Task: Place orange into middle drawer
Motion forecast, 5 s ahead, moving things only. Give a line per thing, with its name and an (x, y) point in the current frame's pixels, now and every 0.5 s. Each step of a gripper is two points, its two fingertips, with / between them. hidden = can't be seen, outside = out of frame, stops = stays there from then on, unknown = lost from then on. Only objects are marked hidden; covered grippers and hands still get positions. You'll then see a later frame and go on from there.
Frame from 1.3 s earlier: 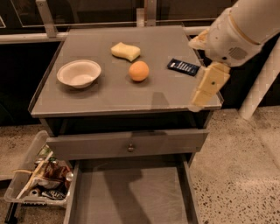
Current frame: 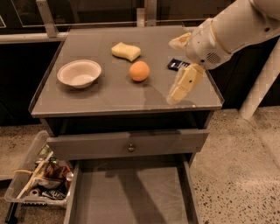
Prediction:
orange: (139, 71) (139, 71) (139, 71) (139, 71) (139, 71) (139, 71) (139, 70) (139, 69) (138, 68) (141, 66) (150, 65)
white gripper with yellow fingers: (170, 101)/(170, 43) (161, 97)/(167, 47) (155, 92)/(165, 48) (150, 86)/(162, 45) (143, 84)/(156, 46) (137, 84)/(149, 52) (134, 81)/(143, 58) (133, 78)/(141, 60) (132, 77)/(140, 59) (136, 76)/(143, 57) (144, 76)/(151, 55)

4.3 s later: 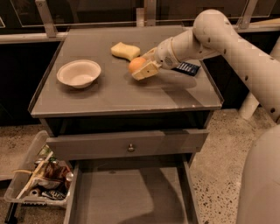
orange: (139, 67) (147, 65) (160, 73) (176, 86) (192, 98) (191, 106) (190, 128) (187, 148) (182, 157) (173, 163) (166, 167)
white gripper with yellow fingers: (133, 77)/(140, 58) (142, 76)/(148, 56) (154, 85)/(161, 63) (170, 99)/(177, 74) (185, 113)/(192, 85) (183, 120)/(191, 92) (180, 141)/(191, 115) (177, 161)/(188, 135) (173, 168)/(184, 145) (165, 174)/(175, 152) (159, 178)/(168, 157)

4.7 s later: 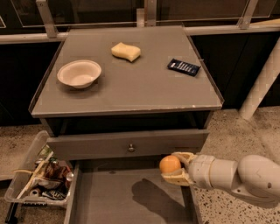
orange: (170, 165) (164, 168) (158, 172) (152, 175) (147, 181) (145, 183) (144, 184) (144, 185) (144, 185) (144, 186) (146, 188)
white gripper with yellow fingers: (162, 176)/(172, 154) (157, 179)/(166, 158) (152, 181)/(159, 161) (147, 185)/(153, 165) (142, 191)/(149, 171) (141, 192)/(147, 173) (140, 194)/(146, 174) (139, 194)/(145, 175) (139, 194)/(145, 175) (139, 198)/(147, 172) (140, 207)/(152, 164)

